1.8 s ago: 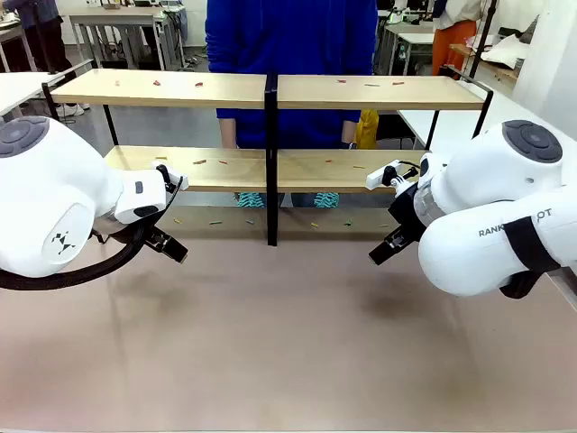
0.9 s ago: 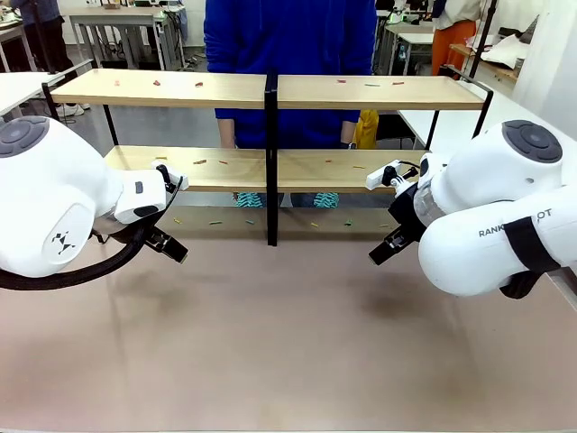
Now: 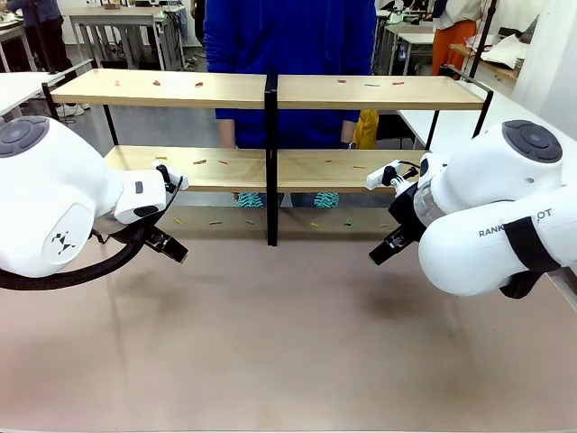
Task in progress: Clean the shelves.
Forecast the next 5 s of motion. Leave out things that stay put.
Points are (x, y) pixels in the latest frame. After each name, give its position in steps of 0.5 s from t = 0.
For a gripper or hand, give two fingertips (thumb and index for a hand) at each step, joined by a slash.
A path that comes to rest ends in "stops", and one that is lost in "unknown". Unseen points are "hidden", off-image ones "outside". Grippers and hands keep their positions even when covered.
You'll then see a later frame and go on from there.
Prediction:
turquoise microfiber duster: (250, 191) (250, 191) (250, 191) (291, 102) (311, 17) hidden hidden hidden (226, 3) (221, 10) (217, 16)
hand on the left: (243, 185)/(237, 198) (243, 185)/(237, 198) (243, 185)/(237, 198) (272, 90)/(278, 111) (290, 5)/(311, 24) outside outside (236, 1)/(218, 0) (245, 6)/(224, 3) (247, 15)/(227, 11) (249, 24)/(229, 18)
robot's left gripper: (184, 260)/(153, 241) (169, 176)/(130, 152) (136, 111)/(86, 78) (138, 96)/(86, 67) (124, 70)/(61, 56) (131, 69)/(65, 52) stops
robot's right gripper: (402, 239)/(372, 260) (423, 176)/(388, 199) (476, 108)/(435, 138) (454, 113)/(413, 136) (450, 115)/(410, 138) (448, 112)/(407, 136) (456, 93)/(413, 116) (453, 88)/(406, 105) (435, 101)/(381, 102) (440, 98)/(383, 95) (442, 97)/(385, 94)

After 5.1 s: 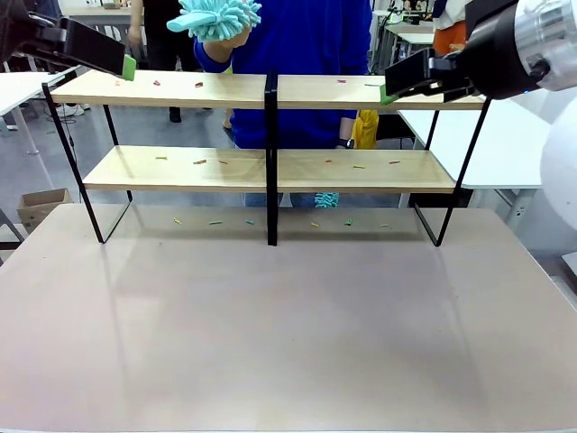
hand on the left: (250, 26)/(230, 20) (250, 27)/(230, 21) (250, 28)/(230, 22) (250, 24)/(230, 18) (249, 25)/(230, 19) (248, 26)/(236, 8) (247, 27)/(240, 2) (248, 27)/(243, 2) (251, 50)/(248, 31) (254, 113)/(249, 106) (257, 177)/(251, 180)
hand on the right: (334, 175)/(340, 187) (334, 175)/(340, 187) (334, 175)/(340, 187) (334, 175)/(340, 187) (334, 175)/(340, 187) (334, 175)/(340, 187) (334, 175)/(340, 187) (338, 175)/(343, 187) (346, 180)/(351, 191) (354, 190)/(360, 201) (363, 201)/(369, 210)
robot's left gripper: (131, 70)/(66, 53) (143, 78)/(92, 75) outside/(80, 29) outside/(97, 35) outside/(152, 52) outside/(198, 48) (202, 12)/(201, 30) (205, 16)/(204, 28) outside/(173, 0) outside outside

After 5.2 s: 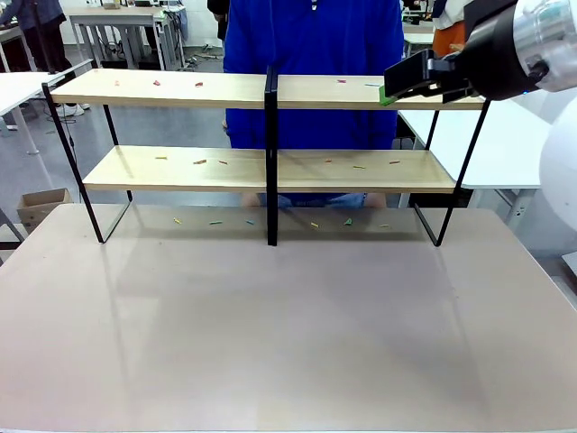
turquoise microfiber duster: hidden hidden hidden (82, 1) (108, 27) (131, 85) (113, 73) (78, 43) (91, 50) (132, 52) (148, 80)
turquoise microfiber duster: hidden (359, 204) hidden (283, 131) (238, 100) (222, 117) (184, 127) (132, 145) (98, 182) (177, 145) (247, 181)
yellow scrap: (161, 158) (161, 158) (161, 158) (161, 158) (161, 158) (161, 158) (145, 164) (114, 196) (77, 293) stops
red scrap: (199, 162) (199, 162) (199, 162) (199, 162) (199, 162) (199, 162) hidden hidden (108, 277) stops
red scrap: (223, 162) (223, 162) (223, 162) (223, 162) (223, 162) hidden hidden hidden (109, 268) stops
hand on the left: (258, 202)/(252, 210) (264, 196)/(260, 205) (293, 150)/(287, 161) (265, 84)/(258, 94) (231, 57)/(221, 65) (221, 74)/(210, 82) (189, 82)/(177, 90) (147, 97)/(135, 103) (131, 139)/(120, 133) (199, 121)/(183, 122) (259, 148)/(248, 157)
hand on the right: (366, 205)/(372, 214) (372, 198)/(377, 207) (359, 163)/(363, 176) (364, 158)/(368, 171) (361, 156)/(365, 170) (359, 156)/(363, 170) (357, 158)/(360, 171) (353, 157)/(356, 170) (360, 152)/(364, 166) (372, 156)/(376, 170) (372, 167)/(374, 182)
robot's left gripper: outside outside outside outside (23, 46)/(27, 56) (16, 132)/(21, 140) (44, 130)/(47, 138) outside (11, 92)/(15, 101) (31, 74)/(34, 82) (69, 100)/(71, 106)

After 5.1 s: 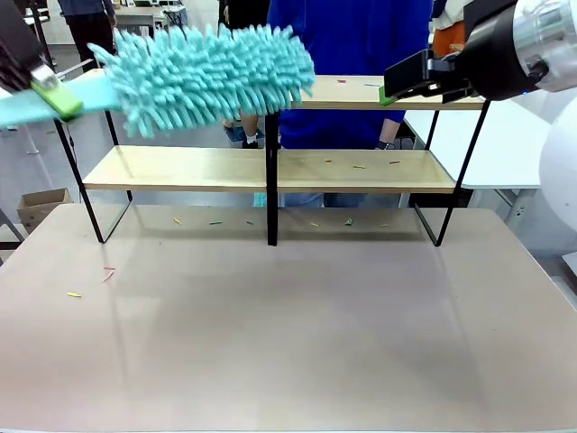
turquoise microfiber duster: (151, 86) (197, 191) (216, 184) (259, 181) (275, 174) (281, 164) (289, 164) (316, 166) (344, 168) (366, 173) (365, 188)
turquoise microfiber duster: (261, 188) hidden hidden hidden hidden (244, 137) (254, 184) (207, 187) (159, 191) (126, 183) (167, 178)
orange scrap: (328, 161) hidden hidden hidden hidden (328, 161) (328, 161) (351, 164) (373, 167) hidden (402, 255)
yellow scrap: (359, 167) (359, 167) (359, 167) (359, 167) (359, 167) (359, 167) (359, 167) (366, 170) (374, 173) hidden (418, 249)
yellow scrap: (177, 221) hidden (177, 221) (177, 221) (177, 221) (177, 221) (177, 221) hidden hidden (104, 215) (104, 215)
green scrap: (215, 223) hidden hidden (215, 223) (215, 223) (215, 223) (215, 223) hidden hidden (84, 220) (84, 220)
blue scrap: (250, 222) hidden hidden hidden (250, 222) (250, 222) hidden hidden hidden (85, 226) (85, 226)
hand on the left: (270, 153)/(261, 164) (256, 177)/(251, 189) (254, 181)/(249, 193) (256, 172)/(250, 183) (254, 133)/(246, 142) (247, 91)/(236, 98) (256, 139)/(245, 148) (231, 144)/(220, 152) (206, 149)/(194, 157) (181, 150)/(169, 156) (209, 145)/(198, 153)
hand on the right: (371, 170)/(374, 184) (360, 190)/(355, 200) (361, 197)/(367, 207) (363, 191)/(367, 202) (363, 173)/(363, 186) (364, 154)/(367, 168) (362, 152)/(365, 166) (369, 150)/(373, 164) (377, 148)/(381, 162) (385, 147)/(388, 161) (379, 149)/(383, 164)
robot's left gripper: (84, 120)/(85, 125) (139, 204)/(137, 207) (155, 200)/(153, 203) (240, 209)/(235, 210) (250, 206)/(245, 207) (274, 196)/(268, 197) (289, 196)/(283, 197) (313, 195)/(307, 196) (345, 196)/(339, 198) (358, 201)/(352, 202) (348, 208)/(344, 210)

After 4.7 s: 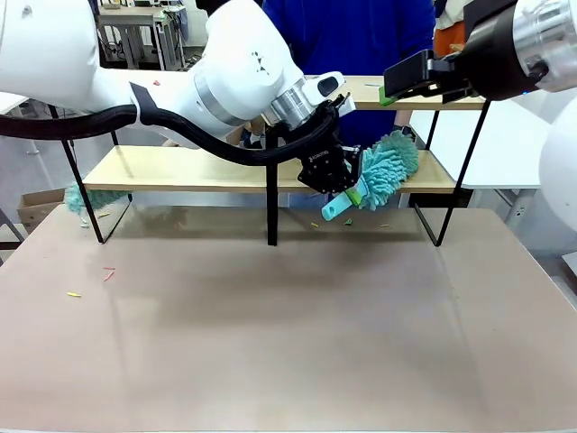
turquoise microfiber duster: (374, 176) (359, 196) (326, 193) (243, 193) (134, 192) (119, 184) hidden hidden hidden hidden (18, 32)
turquoise microfiber duster: (117, 178) (200, 179) hidden hidden hidden (278, 173) (300, 84) (310, 32) (348, 52) (395, 61) (427, 67)
hand on the left: (171, 149)/(160, 154) (234, 143)/(224, 152) (251, 159)/(243, 170) (261, 179)/(254, 191) (261, 185)/(254, 196) (261, 131)/(254, 141) (279, 56)/(273, 69) (301, 25)/(297, 43) (343, 25)/(335, 47) (387, 30)/(378, 54) (418, 32)/(407, 54)
hand on the right: (388, 146)/(391, 161) (373, 152)/(377, 166) (369, 173)/(372, 186) (364, 192)/(369, 203) (364, 197)/(367, 207) (369, 187)/(365, 199) (369, 184)/(364, 197) (372, 183)/(368, 196) (378, 183)/(374, 196) (385, 183)/(380, 196) (389, 185)/(384, 197)
robot's left gripper: (362, 202)/(357, 203) (328, 210)/(324, 211) (298, 206)/(295, 207) (162, 213)/(162, 213) (46, 226)/(46, 224) (60, 233)/(60, 230) outside outside outside outside outside

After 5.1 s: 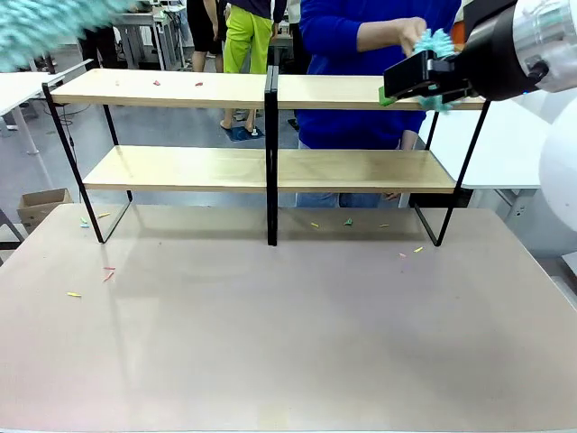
turquoise microfiber duster: (18, 32) (14, 32) (117, 51) (156, 67) (98, 69) (24, 58) (32, 29) hidden hidden hidden (32, 16)
turquoise microfiber duster: (433, 68) (481, 88) (437, 33) (354, 114) hidden hidden (269, 179) (284, 143) (307, 190) (378, 189) (408, 189)
red scrap: (198, 85) (198, 85) hidden hidden hidden (160, 81) stops
hand on the left: (424, 32)/(412, 54) (450, 24)/(441, 47) (400, 21)/(391, 37) (331, 98)/(323, 109) (283, 170)/(277, 179) (261, 191)/(257, 199) (258, 152)/(252, 162) (268, 101)/(260, 109) (312, 149)/(302, 157) (366, 149)/(357, 157) (389, 146)/(380, 153)
hand on the right: (389, 185)/(384, 198) (391, 186)/(388, 198) (391, 186)/(388, 199) (390, 189)/(388, 201) (380, 194)/(382, 205) (370, 198)/(374, 208) (372, 195)/(375, 206) (375, 189)/(373, 201) (384, 178)/(381, 190) (388, 176)/(385, 188) (389, 176)/(387, 188)
robot's left gripper: outside outside (94, 79)/(87, 81) (154, 96)/(147, 98) (90, 87)/(82, 88) (8, 84)/outside outside outside outside outside (29, 43)/(24, 46)

